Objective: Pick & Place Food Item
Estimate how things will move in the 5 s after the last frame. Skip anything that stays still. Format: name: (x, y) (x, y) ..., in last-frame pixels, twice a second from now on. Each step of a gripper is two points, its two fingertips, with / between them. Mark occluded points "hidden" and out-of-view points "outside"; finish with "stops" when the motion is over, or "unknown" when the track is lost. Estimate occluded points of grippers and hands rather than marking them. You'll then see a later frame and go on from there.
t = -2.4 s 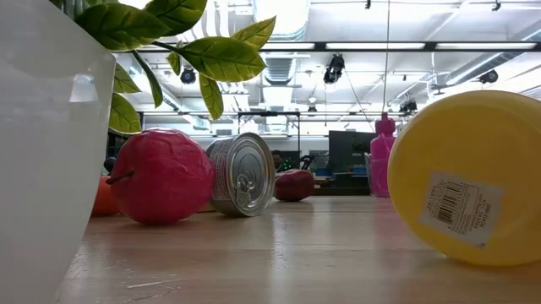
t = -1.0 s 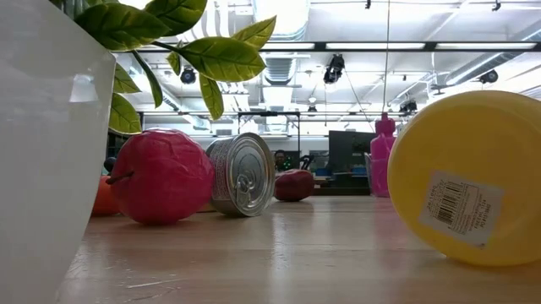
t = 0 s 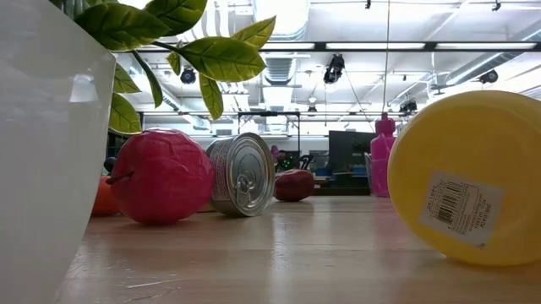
red plastic bottle: hidden hidden hidden hidden hidden hidden hidden (391, 19) (397, 38) (411, 60) (422, 75)
robot's right gripper: outside outside outside outside outside outside outside outside outside/(439, 12) (430, 23)/(449, 32) (436, 36)/(458, 43)

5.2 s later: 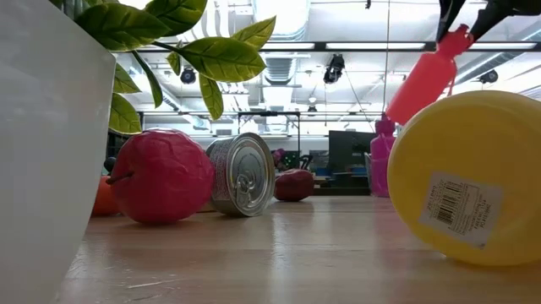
red plastic bottle: (426, 81) (445, 100) (465, 117) (476, 131) (472, 139) hidden hidden hidden hidden hidden hidden
robot's right gripper: (439, 43)/(462, 49) (450, 62)/(476, 66) (459, 76)/(488, 78) (464, 94)/(493, 92) (453, 100)/(481, 98) (451, 111)/(477, 109) (451, 118)/(477, 114) (451, 118)/(477, 114) (450, 120)/(481, 115) (448, 120)/(483, 115) (446, 117)/(480, 113)

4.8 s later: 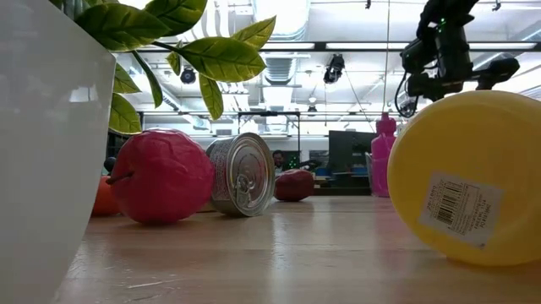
yellow plastic bottle: (482, 177) (482, 177) (482, 177) (482, 177) (482, 177) (482, 177) (482, 177) (482, 177) (482, 177) (475, 178) (468, 178)
robot's right gripper: (448, 119)/(482, 115) (436, 102)/(469, 101) (429, 51)/(459, 62) (404, 7)/(415, 31) (447, 11)/(430, 28) (488, 56)/(466, 79) (519, 101)/(480, 118) outside/(481, 112) outside/(506, 156) outside/(502, 174) outside/(501, 172)

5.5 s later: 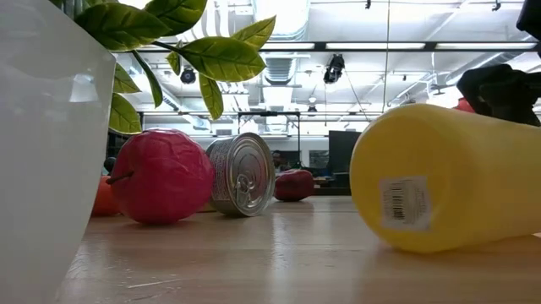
yellow plastic bottle: (461, 178) (456, 165) (451, 154) (451, 154) (450, 154) (449, 155) (446, 157) (443, 168) (440, 178) stops
robot's right gripper: outside/(494, 166) outside/(504, 166) outside/(509, 169) outside/(509, 169) outside/(509, 169) outside/(508, 167) outside/(506, 166) outside/(500, 165) outside/(485, 161) outside/(487, 169) outside/(488, 172)

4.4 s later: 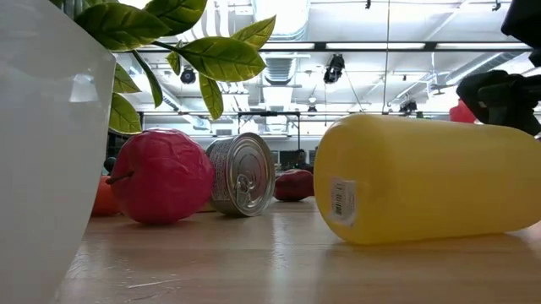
yellow plastic bottle: (440, 178) (440, 178) (440, 178) (440, 178) (437, 175) (436, 175) (446, 169) (465, 86) (538, 114) hidden hidden
robot's right gripper: outside/(486, 165) outside/(488, 172) outside/(488, 172) outside/(487, 171) outside/(493, 172) outside/(491, 172) outside/(498, 146) outside/(519, 56) outside/(536, 26) outside outside

